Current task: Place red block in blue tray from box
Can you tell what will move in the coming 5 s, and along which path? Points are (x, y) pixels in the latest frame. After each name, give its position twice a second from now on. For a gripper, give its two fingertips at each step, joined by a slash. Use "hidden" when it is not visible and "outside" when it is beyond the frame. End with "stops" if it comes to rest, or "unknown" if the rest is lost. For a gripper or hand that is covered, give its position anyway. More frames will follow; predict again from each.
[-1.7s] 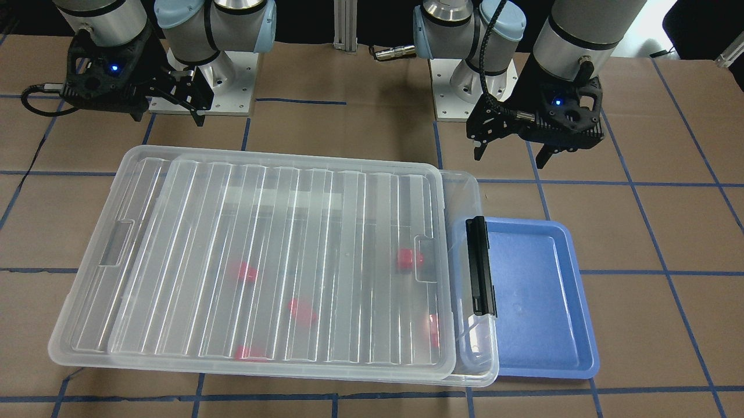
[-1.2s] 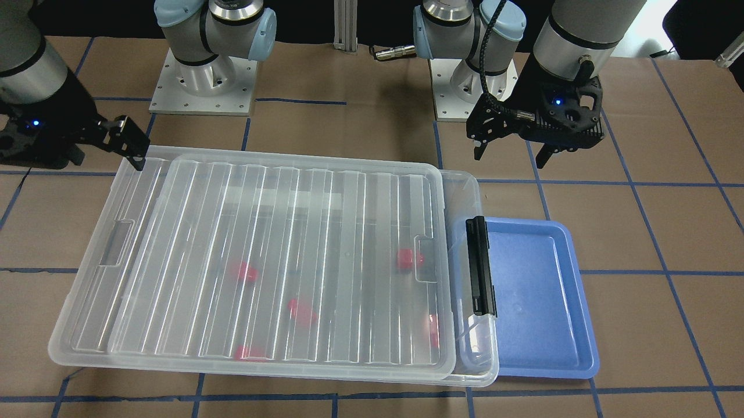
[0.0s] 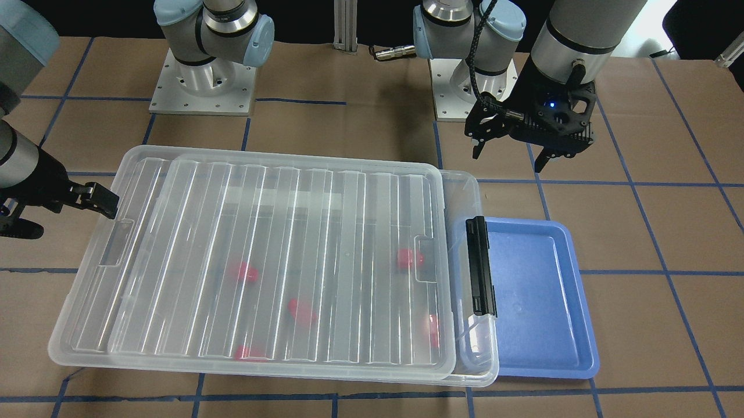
clear plastic box lid: (266, 260) (251, 259) (236, 258) (218, 256) (193, 253) stops
robot's left gripper: (533, 169)/(477, 156) (532, 185)/(481, 158) (520, 197)/(483, 158) (512, 209)/(494, 164) (497, 223)/(492, 177) (439, 250)/(442, 206) (420, 272)/(424, 229) (418, 274)/(422, 234) (414, 282)/(418, 244) (412, 279)/(415, 253) (417, 277)/(418, 262)
robot's right gripper: (113, 213)/(62, 208) (114, 211)/(62, 211) (97, 211)/(42, 213) (65, 206)/(10, 207) (38, 196)/outside (16, 181)/outside (96, 147)/(36, 136) (196, 136)/(139, 121) (199, 135)/(140, 125) (192, 136)/(132, 127) (193, 136)/(133, 127)

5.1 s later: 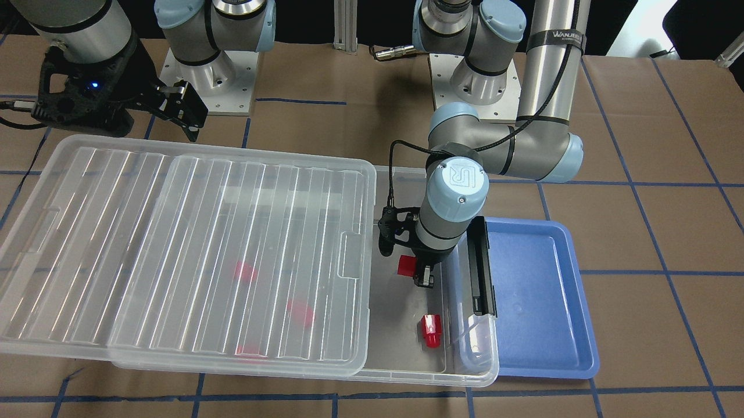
clear plastic box lid: (192, 253) (192, 253) (192, 253) (192, 253) (192, 253) (192, 253) (214, 255) (238, 257) (255, 258) (267, 259) (276, 260)
red block: (410, 266) (446, 238) (484, 226) (525, 246) (531, 262) (516, 275) (514, 278) stops
robot's left gripper: (418, 276)/(419, 261) (435, 247)/(436, 230) (509, 235)/(506, 217) (557, 250)/(553, 233) (532, 278)/(529, 262) (522, 286)/(520, 271) (523, 290)/(520, 272) (541, 297)/(532, 255) (566, 249)/(552, 202) (563, 211)/(544, 165) (557, 198)/(522, 156)
robot's right gripper: (193, 136)/(133, 127) (189, 137)/(128, 128) (116, 142)/(54, 129) outside outside (8, 197)/outside (39, 199)/outside (71, 200)/(22, 194) (102, 203)/(52, 201) (106, 200)/(53, 200) (132, 182)/(69, 180)

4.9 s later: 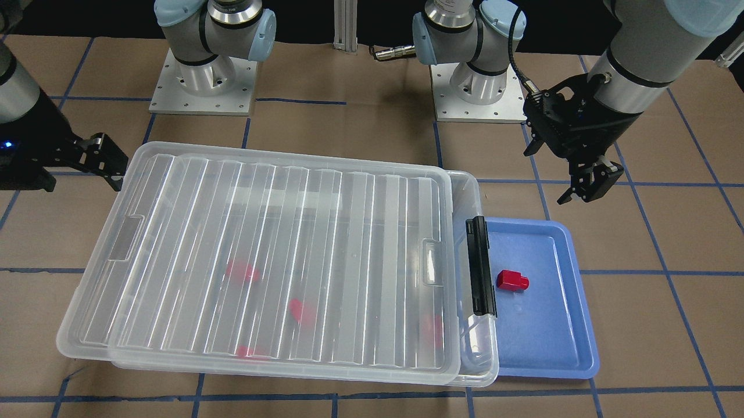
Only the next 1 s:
robot's left gripper: (559, 200)/(528, 157) (530, 192)/(482, 161) (525, 175)/(469, 168)
robot's right gripper: (120, 187)/(58, 187) (185, 165)/(123, 160) (197, 143)/(136, 139)

